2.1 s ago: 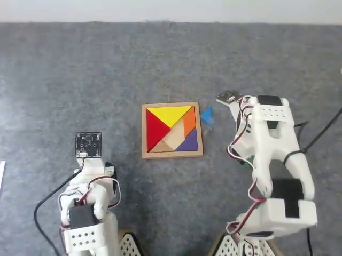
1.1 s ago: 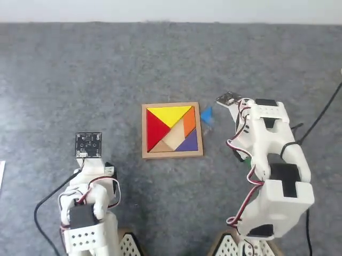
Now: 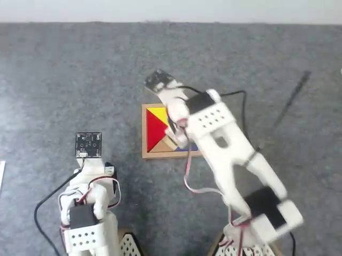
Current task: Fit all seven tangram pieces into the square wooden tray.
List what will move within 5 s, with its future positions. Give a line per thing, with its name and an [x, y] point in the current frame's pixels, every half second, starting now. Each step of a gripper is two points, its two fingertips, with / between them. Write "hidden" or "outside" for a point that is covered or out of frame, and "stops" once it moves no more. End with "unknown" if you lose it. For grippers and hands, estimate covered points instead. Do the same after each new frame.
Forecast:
small blue triangle piece: hidden [207, 115] [207, 115] hidden [207, 115] [209, 115] [210, 116] [211, 116] [221, 117] [222, 118] [221, 121]
right gripper: [183, 138]/[196, 128] [169, 144]/[181, 134] [168, 143]/[182, 132] [173, 133]/[187, 123] [174, 131]/[189, 121] [186, 126]/[201, 117] [197, 120]/[212, 113] [209, 115]/[224, 109] [217, 109]/[233, 104] [217, 118]/[233, 110] [217, 126]/[232, 116]

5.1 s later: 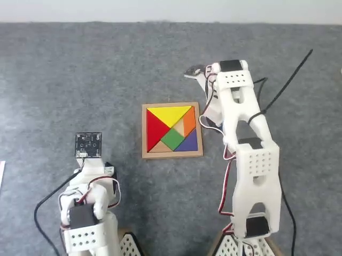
green square piece: [173, 139] [173, 139] [173, 139] [173, 139] [173, 139] [173, 139] [173, 139] [173, 139] [168, 140] [163, 141] [161, 142]
small blue triangle piece: [221, 121] hidden hidden hidden [227, 120] [224, 119] [214, 119] [205, 119] [200, 126] [185, 132] hidden
square wooden tray: [172, 130] [172, 130] [172, 130] [172, 130] [172, 130] [172, 130] [172, 130] [172, 130] [168, 131] [162, 133] [160, 133]
right gripper: [216, 127]/[231, 117] [216, 128]/[228, 118] [215, 128]/[225, 119] [218, 127]/[226, 119] [221, 123]/[230, 116] [219, 120]/[228, 114] [215, 119]/[224, 114] [211, 118]/[221, 115] [202, 125]/[212, 121] [183, 132]/[192, 127] [172, 137]/[182, 130]

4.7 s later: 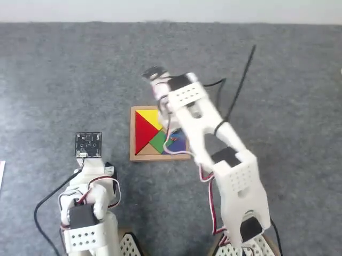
small blue triangle piece: [178, 134] hidden hidden [172, 134] [172, 134] [172, 134] [172, 134] [171, 133] [170, 133] hidden [168, 127]
right gripper: [174, 134]/[183, 129] [171, 138]/[180, 132] [168, 143]/[177, 135] [180, 135]/[192, 127] [205, 124]/[217, 118] [202, 116]/[213, 110] [180, 137]/[190, 128] [173, 138]/[183, 130] [170, 128]/[178, 121] [165, 131]/[174, 122] [165, 131]/[173, 123]

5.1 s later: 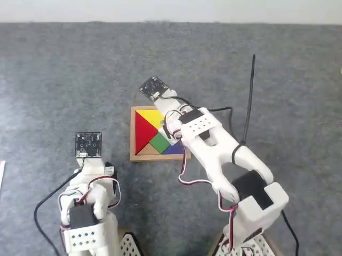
small blue triangle piece: [168, 127] hidden hidden hidden hidden [167, 129] [167, 129] [164, 113] [164, 113] hidden hidden
right gripper: [165, 131]/[173, 123] [161, 123]/[170, 115] [157, 131]/[167, 122] [159, 130]/[168, 119] [163, 133]/[172, 124] [167, 135]/[176, 126] [168, 129]/[177, 120] [167, 123]/[176, 115] [168, 111]/[178, 104] [161, 115]/[171, 107] [155, 120]/[165, 110]

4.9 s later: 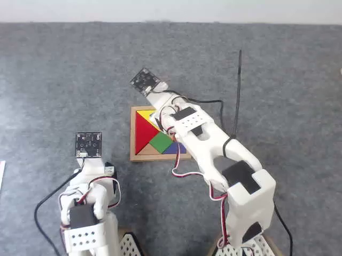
right gripper: [154, 119]/[165, 109] [158, 126]/[165, 116] [159, 127]/[165, 117] [156, 130]/[162, 120] [154, 134]/[159, 124] [151, 138]/[157, 127] [154, 142]/[159, 132] [156, 147]/[162, 137] [159, 149]/[167, 140] [166, 144]/[173, 136] [162, 148]/[170, 140]

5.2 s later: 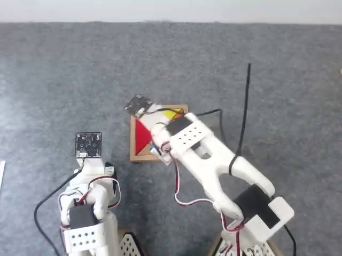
small blue triangle piece: [159, 146] [158, 144] [158, 142] hidden hidden hidden hidden hidden hidden hidden [168, 132]
right gripper: [159, 151]/[167, 142] [162, 143]/[170, 134] [165, 134]/[174, 126] [154, 135]/[164, 126] [146, 140]/[156, 130] [149, 143]/[157, 133] [152, 146]/[159, 136] [163, 140]/[169, 130] [163, 138]/[168, 127] [165, 133]/[172, 121] [168, 127]/[176, 114]

